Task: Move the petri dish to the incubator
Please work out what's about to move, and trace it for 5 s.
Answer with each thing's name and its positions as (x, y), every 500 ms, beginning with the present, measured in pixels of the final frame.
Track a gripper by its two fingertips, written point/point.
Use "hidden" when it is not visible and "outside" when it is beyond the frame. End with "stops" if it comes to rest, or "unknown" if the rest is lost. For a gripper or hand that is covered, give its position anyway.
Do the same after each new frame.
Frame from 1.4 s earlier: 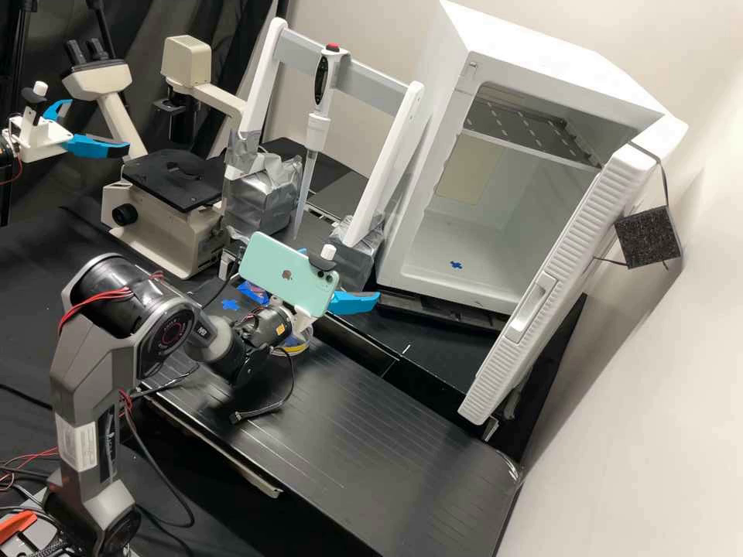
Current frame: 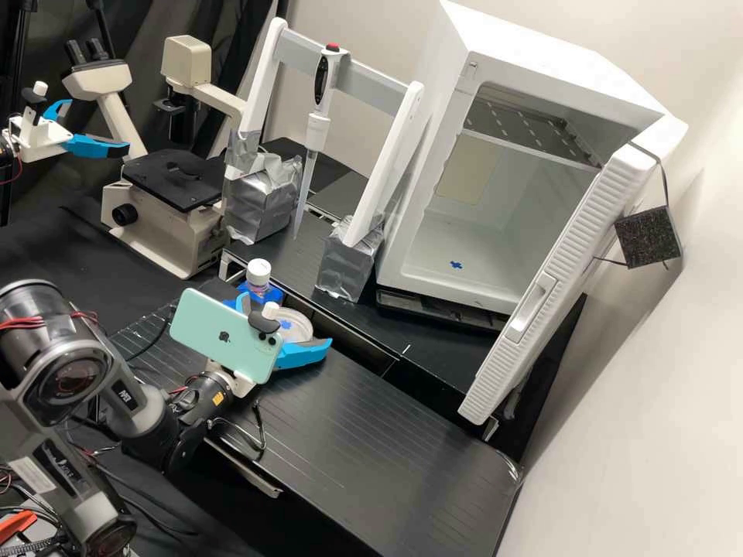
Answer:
clear petri dish: (287, 331) (287, 331) (287, 331) (287, 331) (287, 331) (287, 330) (304, 339) (327, 340) (416, 316) (449, 273) hidden
robot's right gripper: (328, 343)/(246, 297) (335, 351)/(254, 302) (333, 350)/(251, 305) (327, 341)/(257, 306) (325, 340)/(254, 305) (324, 340)/(254, 305) (341, 359)/(275, 312) (352, 358)/(286, 310) (448, 340)/(388, 285) (490, 288)/(433, 240) (504, 281)/(452, 236)

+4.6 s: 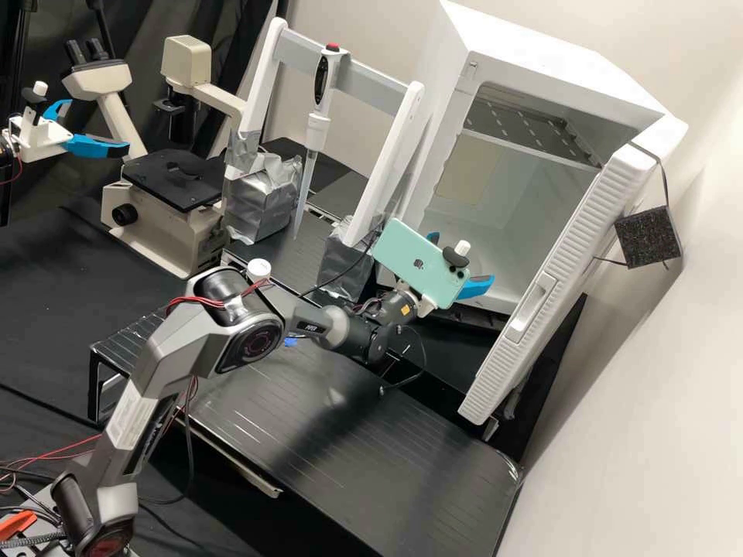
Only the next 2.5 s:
robot's right gripper: (491, 282)/(436, 236) (507, 282)/(455, 238) (505, 280)/(453, 239) (504, 289)/(442, 241) (493, 290)/(426, 243) (488, 319)/(418, 261)

